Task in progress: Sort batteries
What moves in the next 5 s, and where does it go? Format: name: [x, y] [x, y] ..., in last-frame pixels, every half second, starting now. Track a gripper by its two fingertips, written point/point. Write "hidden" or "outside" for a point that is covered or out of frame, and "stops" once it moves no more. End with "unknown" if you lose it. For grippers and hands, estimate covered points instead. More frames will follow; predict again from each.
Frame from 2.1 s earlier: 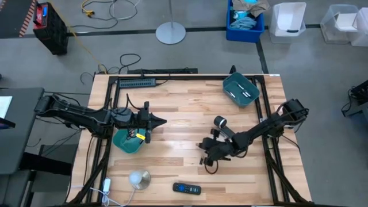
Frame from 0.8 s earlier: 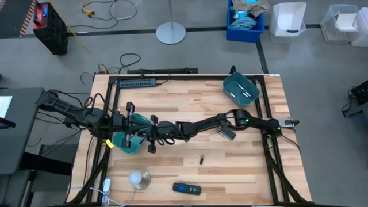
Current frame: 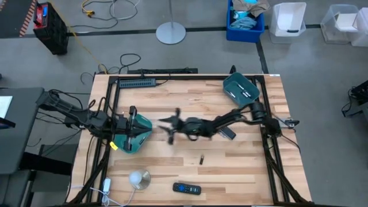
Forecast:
robot's left gripper: [151, 129]/[151, 129] [165, 126]/[165, 126] [182, 136]/[182, 138] [200, 141]/[201, 144] [200, 143]/[203, 148] [198, 150]/[201, 158] [200, 155]/[203, 162] [199, 157]/[201, 165] [196, 156]/[197, 162] [195, 155]/[195, 157] [193, 148]/[193, 150]
robot's right gripper: [156, 127]/[158, 121] [192, 117]/[194, 113] [214, 115]/[216, 110] [216, 116]/[218, 112] [222, 118]/[225, 113] stops

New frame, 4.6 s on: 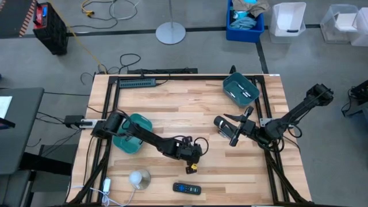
robot's left gripper: [195, 155]/[195, 156] [193, 146]/[193, 147] [178, 132]/[179, 134] [147, 123]/[148, 123] [141, 121]/[147, 126] [160, 113]/[164, 121] stops
robot's right gripper: [222, 119]/[224, 114] [222, 119]/[224, 115] [222, 120]/[224, 115] [222, 120]/[224, 115] [221, 120]/[223, 115] [210, 133]/[212, 129] [215, 147]/[218, 141] [216, 141]/[220, 135] stops

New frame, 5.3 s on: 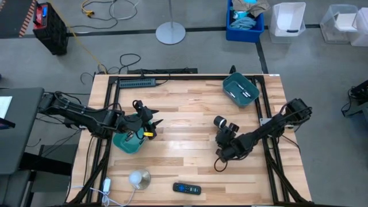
silver and black battery: hidden hidden hidden hidden hidden hidden [206, 136] [209, 120] [227, 98] hidden hidden
robot's right gripper: [218, 140]/[221, 134] [216, 144]/[218, 139] [215, 147]/[216, 143] [215, 147]/[216, 145] [213, 148]/[214, 146] [210, 147]/[210, 145] [207, 139]/[207, 137] [209, 122]/[210, 120] [229, 96]/[231, 95] [240, 84]/[243, 83] [235, 86]/[242, 83]

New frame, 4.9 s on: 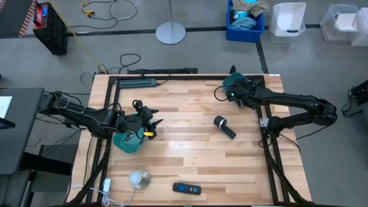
robot's left gripper: [159, 111]/[163, 118] [161, 112]/[164, 120] [165, 119]/[166, 122] [157, 124]/[157, 124] [154, 125]/[154, 125] [149, 123]/[149, 123] [144, 123]/[144, 123] stops
robot's right gripper: [237, 86]/[244, 83] [211, 102]/[215, 98] [208, 136]/[208, 136] [226, 134]/[226, 134] [233, 133]/[233, 133] stops

